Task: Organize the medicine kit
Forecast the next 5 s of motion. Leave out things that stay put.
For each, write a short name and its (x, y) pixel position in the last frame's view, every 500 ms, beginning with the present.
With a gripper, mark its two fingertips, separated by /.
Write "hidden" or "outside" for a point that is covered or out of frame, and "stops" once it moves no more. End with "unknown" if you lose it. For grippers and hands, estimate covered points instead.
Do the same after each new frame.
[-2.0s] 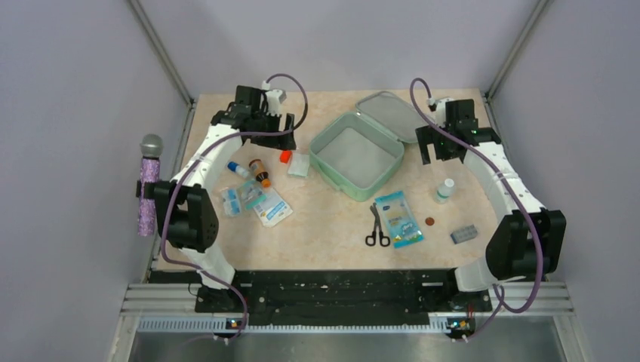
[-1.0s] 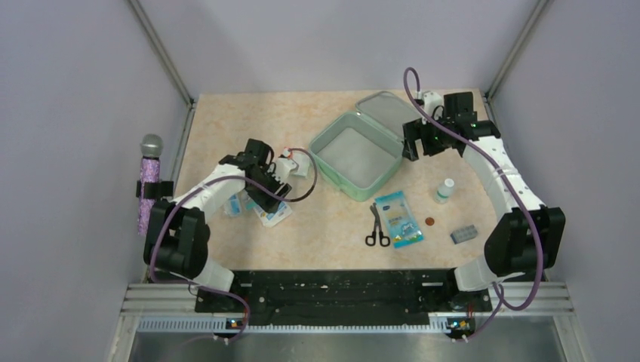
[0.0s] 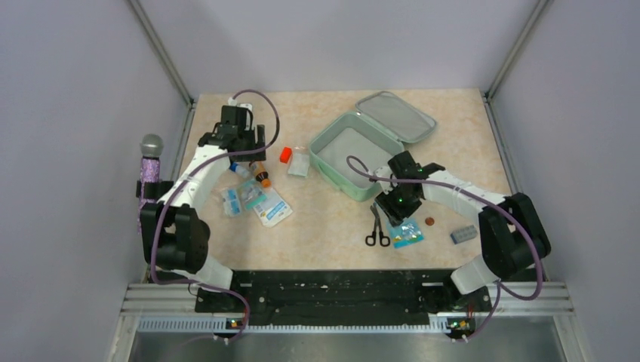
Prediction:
large blue packet: (399, 219) (384, 181) (368, 144) (348, 118) (341, 135) (336, 145) stops
robot's left gripper: (240, 158)/(262, 157) (242, 151)/(263, 150) (249, 153)/(269, 152) (245, 151)/(265, 151) (243, 154)/(264, 154) (243, 156)/(264, 157) (247, 161)/(267, 165) (270, 200)/(278, 218) (277, 204)/(280, 221) (280, 201)/(280, 201) (294, 167)/(294, 167)
robot's right gripper: (393, 224)/(403, 215) (405, 216)/(405, 216) (389, 152)/(389, 152) (350, 118)/(351, 118) (338, 138)/(338, 138) (331, 146)/(337, 150) (329, 142)/(340, 146) (343, 124)/(358, 124) (373, 123)/(390, 124) (375, 128)/(392, 127) (363, 137)/(373, 130)

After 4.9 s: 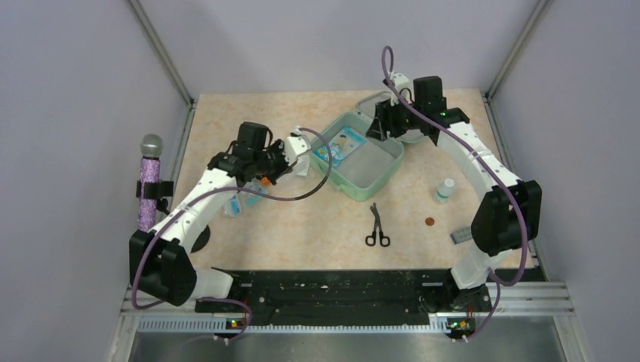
white packet with blue label: hidden (311, 151) (324, 143) (350, 138) (349, 143) (350, 139) stops
robot's left gripper: (292, 171)/(292, 171) (313, 146)/(313, 146) (319, 135)/(319, 136) (292, 135)/(305, 145) (272, 154)/(285, 159) (272, 160)/(284, 166) (277, 166)/(288, 171) (274, 163)/(285, 168) (266, 169)/(278, 175) (245, 192)/(257, 199) (224, 206)/(235, 210)
robot's right gripper: (367, 134)/(379, 128) (339, 147)/(339, 131) (325, 140)/(325, 139) (353, 135)/(353, 135) (348, 143)/(347, 132) (363, 148)/(362, 129) (369, 162)/(367, 145) (362, 147)/(362, 131) (365, 152)/(366, 135) (368, 157)/(376, 139) (371, 170)/(381, 157)

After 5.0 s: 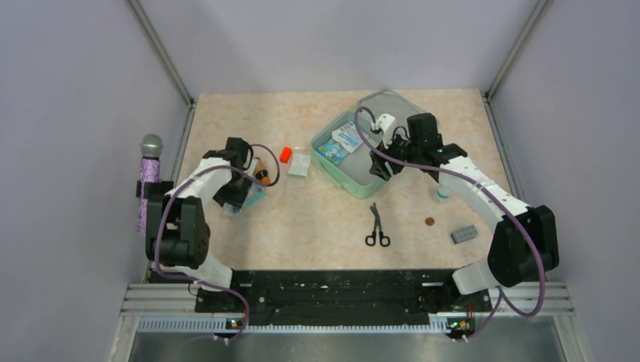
small bag of blue-and-white wipes: (231, 202) (231, 202) (239, 208) (250, 217) (250, 217) (251, 213) (270, 196) (302, 167) (323, 138) (331, 138) (342, 139)
robot's left gripper: (224, 206)/(234, 210) (226, 214)/(231, 215) (236, 214)/(236, 214) (277, 161)/(281, 163) (233, 225)/(251, 219) (244, 226)/(255, 222) (261, 212)/(261, 212) (292, 177)/(292, 177) (317, 149)/(317, 149) (325, 148)/(325, 148) (322, 143)/(328, 148)
robot's right gripper: (370, 170)/(381, 157) (369, 168)/(380, 155) (369, 168)/(380, 156) (353, 158)/(360, 147) (352, 156)/(359, 145) (355, 158)/(363, 146) (358, 161)/(366, 149) (350, 157)/(358, 145) (333, 140)/(339, 136) (331, 133)/(337, 131) (336, 133)/(336, 132)

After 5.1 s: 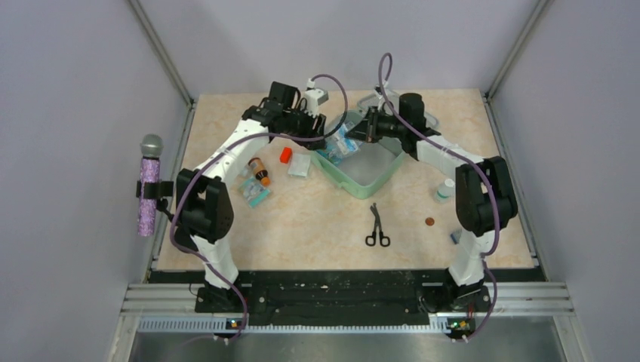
small bag of blue-and-white wipes: (345, 140) (361, 139) (354, 165) (352, 169) stops
clear bag with teal strip: (254, 192) (254, 192) (254, 192) (254, 192) (254, 192) (253, 193) (253, 191) hidden (315, 152) (322, 143) (339, 141)
robot's left gripper: (316, 141)/(325, 146) (291, 144)/(302, 146) (282, 147)/(294, 150) (272, 166)/(285, 170) (250, 189)/(265, 193) (255, 190)/(267, 199) (255, 192)/(255, 192) (292, 152)/(292, 152) (315, 145)/(315, 145) (317, 137)/(317, 137) (294, 128)/(305, 139)
robot's right gripper: (345, 134)/(346, 134) (362, 137)/(362, 137) (355, 161)/(355, 161) (346, 164)/(352, 165) (356, 151)/(367, 149) (368, 145)/(381, 141) (372, 144)/(385, 140) (361, 149)/(367, 139) (328, 151)/(328, 137) (326, 143)/(326, 143) (361, 136)/(361, 136)

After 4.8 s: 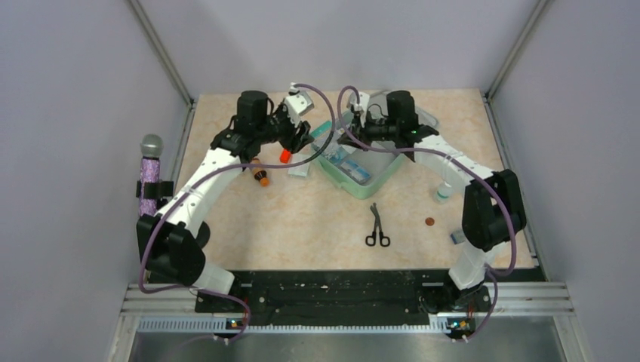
clear bag with teal strip: (329, 137) (360, 149) (360, 156) (360, 158) (363, 160) stops
clear bag of white gauze: (299, 164) (299, 164) (299, 164) (299, 164) (299, 164) (299, 164) (300, 164) (305, 148) (310, 120) (317, 112) (330, 116)
robot's left gripper: (304, 126)/(313, 138) (287, 135)/(300, 144) (284, 136)/(297, 144) (284, 137)/(296, 146) (280, 145)/(294, 153) (277, 166)/(290, 168) (288, 170)/(297, 171) (290, 172)/(290, 172) (291, 126)/(291, 126) (307, 122)/(307, 122) (304, 124)/(311, 124)
robot's right gripper: (338, 140)/(338, 139) (378, 153)/(379, 152) (374, 158)/(374, 157) (364, 161)/(367, 158) (365, 165)/(374, 157) (372, 143)/(382, 135) (373, 153)/(384, 144) (373, 152)/(384, 144) (341, 139)/(349, 132) (325, 123)/(329, 121) (331, 118)/(331, 118)

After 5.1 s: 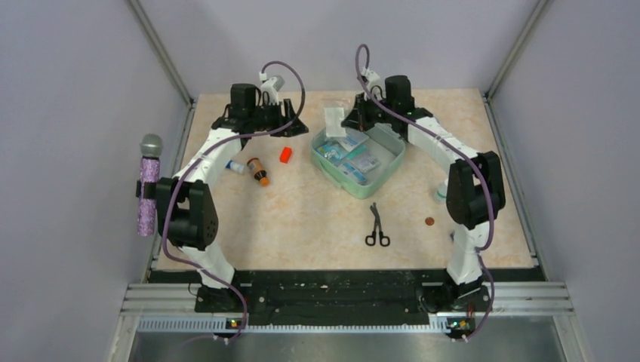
clear bag of white gauze: (335, 119) (373, 144) (375, 150) stops
robot's left gripper: (297, 129)/(308, 129) (286, 141)/(298, 143) (284, 143)/(296, 146) (278, 154)/(290, 156) (288, 145)/(299, 148) (296, 142)/(306, 146) (251, 151)/(263, 157) (234, 158)/(237, 171) (239, 158)/(238, 169) (238, 166)/(238, 170) (247, 165)/(247, 165)
robot's right gripper: (343, 124)/(343, 124) (379, 145)/(379, 145) (378, 145)/(379, 144) (381, 141)/(392, 133) (437, 165)/(456, 159) (439, 168)/(459, 162) (432, 149)/(451, 145) (428, 145)/(446, 143) stops

